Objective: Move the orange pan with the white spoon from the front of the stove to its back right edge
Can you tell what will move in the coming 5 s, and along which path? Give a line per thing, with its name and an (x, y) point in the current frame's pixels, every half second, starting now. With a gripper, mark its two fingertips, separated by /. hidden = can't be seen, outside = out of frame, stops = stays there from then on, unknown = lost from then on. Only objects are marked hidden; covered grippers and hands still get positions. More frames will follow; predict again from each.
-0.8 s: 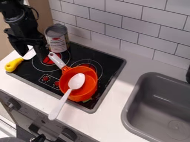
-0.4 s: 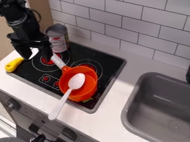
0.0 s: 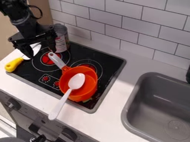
orange pan with grey handle: (76, 81) (76, 81) (76, 81) (76, 82) (75, 83) (78, 80) (85, 73) (92, 66) (97, 60) (99, 58) (99, 58)
white plastic spoon: (68, 94) (68, 94) (68, 94) (68, 94) (68, 96) (73, 92) (85, 84) (96, 75) (103, 68) (107, 65) (108, 65)
black robot gripper: (31, 58)/(54, 52) (37, 63)/(60, 53) (42, 66)/(63, 55) (44, 68)/(63, 57) (48, 66)/(58, 60) (50, 65)/(58, 59) (53, 63)/(59, 57) (57, 62)/(61, 55) (62, 62)/(65, 54) (64, 63)/(66, 54) (64, 64)/(68, 52)

